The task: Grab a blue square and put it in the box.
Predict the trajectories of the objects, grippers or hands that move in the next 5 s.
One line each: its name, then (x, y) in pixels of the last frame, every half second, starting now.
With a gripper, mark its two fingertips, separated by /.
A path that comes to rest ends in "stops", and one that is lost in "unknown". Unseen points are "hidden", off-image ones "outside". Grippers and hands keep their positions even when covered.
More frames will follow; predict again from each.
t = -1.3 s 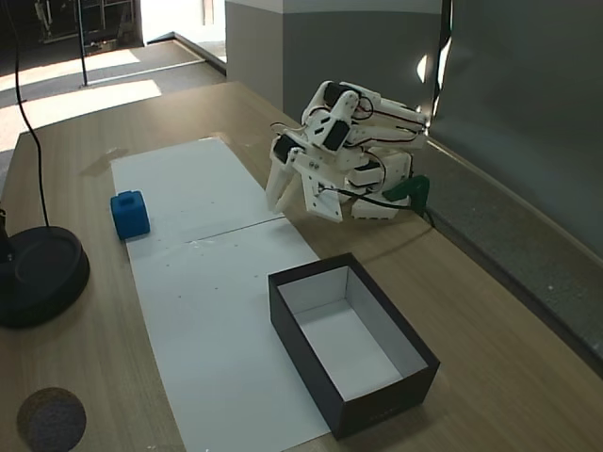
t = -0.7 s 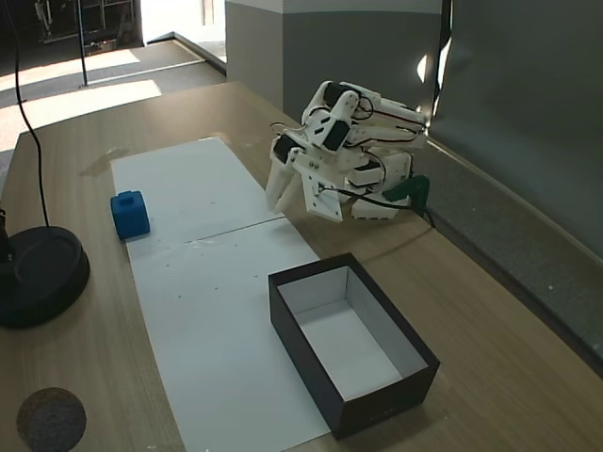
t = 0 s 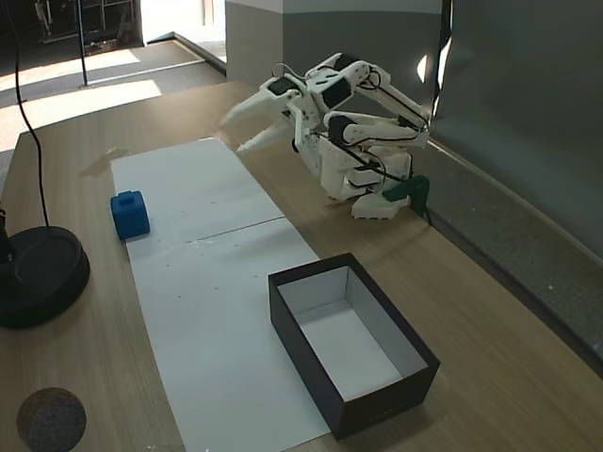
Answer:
blue cube: (130, 215) (130, 215) (130, 215) (133, 214) (132, 178) (282, 161) (379, 233) (373, 286) (349, 331) (355, 339) (359, 344)
gripper: (235, 152)/(220, 131) (180, 153)/(143, 141) (145, 185)/(103, 183) (148, 212)/(109, 213) (142, 205)/(118, 205) (321, 132)/(319, 121) (375, 238)/(385, 245) (371, 281)/(379, 296) (370, 232)/(376, 236) (284, 46)/(284, 46) (262, 84)/(262, 84)

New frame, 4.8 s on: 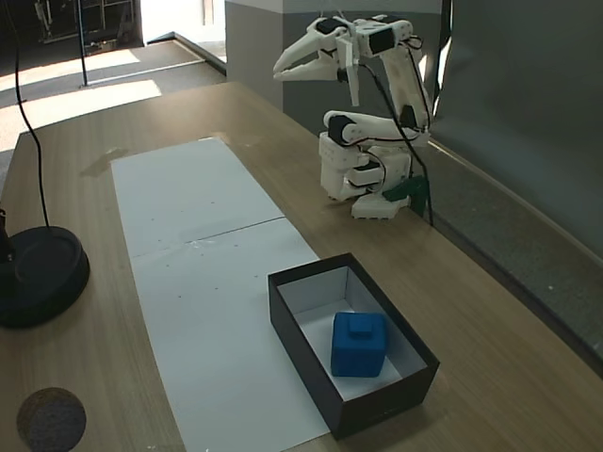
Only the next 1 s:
gripper: (272, 76)/(272, 76) (244, 121)/(244, 121) (251, 196)/(251, 196)

